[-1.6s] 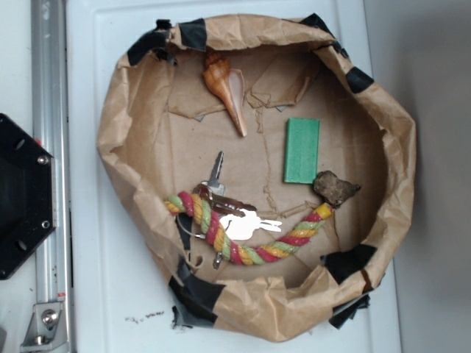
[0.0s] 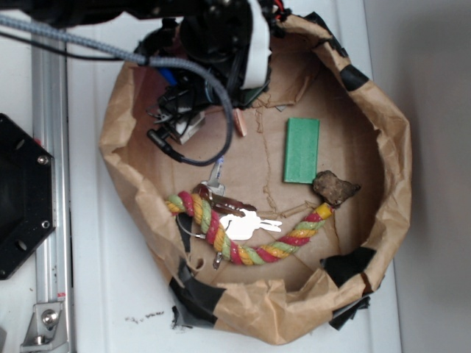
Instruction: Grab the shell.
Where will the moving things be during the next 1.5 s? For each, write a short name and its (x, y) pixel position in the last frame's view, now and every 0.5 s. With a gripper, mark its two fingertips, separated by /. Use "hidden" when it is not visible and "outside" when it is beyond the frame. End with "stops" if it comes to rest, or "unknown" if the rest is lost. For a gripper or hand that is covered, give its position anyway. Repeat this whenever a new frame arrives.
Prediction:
black robot gripper: (206, 92)/(254, 82) (207, 100)/(250, 84) (214, 98)/(249, 82) (219, 91)/(247, 81)

